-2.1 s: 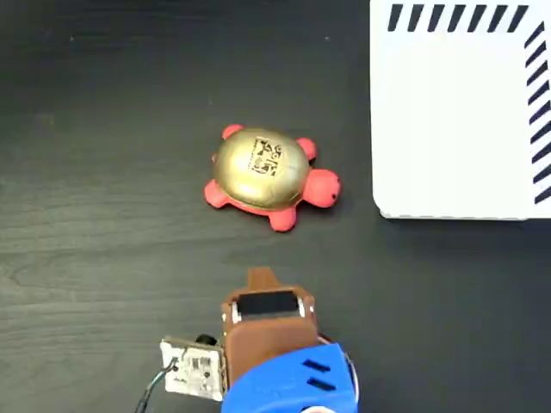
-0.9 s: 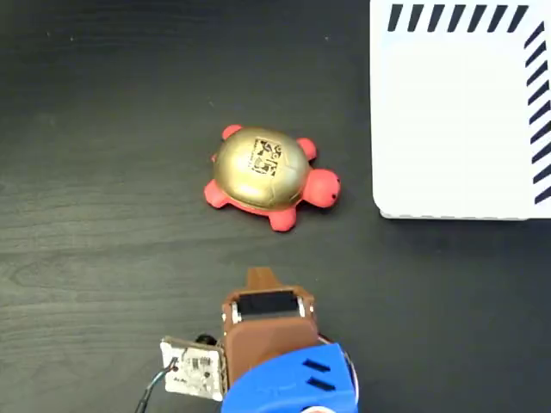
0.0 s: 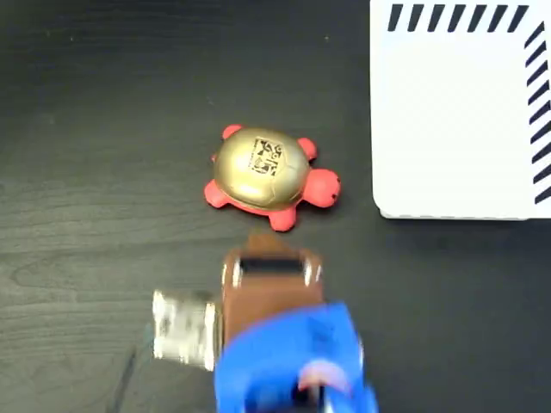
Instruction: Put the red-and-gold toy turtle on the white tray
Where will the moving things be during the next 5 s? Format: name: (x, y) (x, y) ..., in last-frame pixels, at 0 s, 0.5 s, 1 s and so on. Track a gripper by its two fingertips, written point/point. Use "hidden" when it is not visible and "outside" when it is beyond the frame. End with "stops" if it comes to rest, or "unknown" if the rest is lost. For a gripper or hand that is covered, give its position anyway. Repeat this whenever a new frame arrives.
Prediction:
red-and-gold toy turtle: (269, 176) (269, 176) (269, 176) (269, 176) (269, 176) (269, 176) (266, 181) (264, 188) (281, 173) (324, 126) (381, 102)
robot gripper: (263, 234)/(263, 242) (274, 175)/(275, 186) (257, 159)/(259, 185) (254, 146)/(260, 197) (252, 133)/(260, 209) (250, 129)/(258, 219) (252, 138)/(259, 223) (255, 151)/(260, 225) (273, 140)/(276, 208) (318, 95)/(317, 164) (379, 71)/(371, 139)

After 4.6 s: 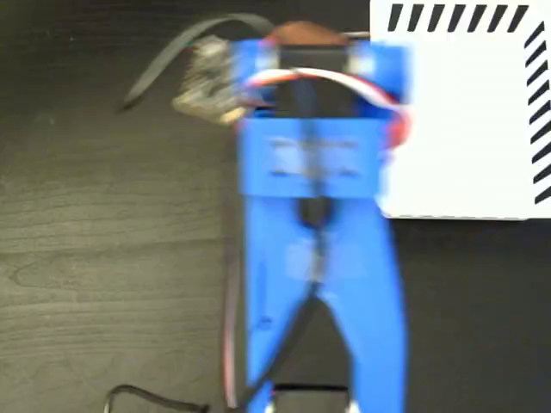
red-and-gold toy turtle: (333, 117) (393, 99) (454, 80) (480, 84) (475, 94) (461, 97) (461, 102) stops
robot gripper: (327, 86)/(325, 155) (392, 67)/(382, 136) (458, 49)/(440, 116) (486, 51)/(465, 118) (481, 60)/(461, 127) (468, 62)/(450, 129) (474, 43)/(450, 132) (484, 22)/(458, 108) (381, 6)/(368, 71) (321, 74)/(315, 119) (287, 173)/(284, 199)

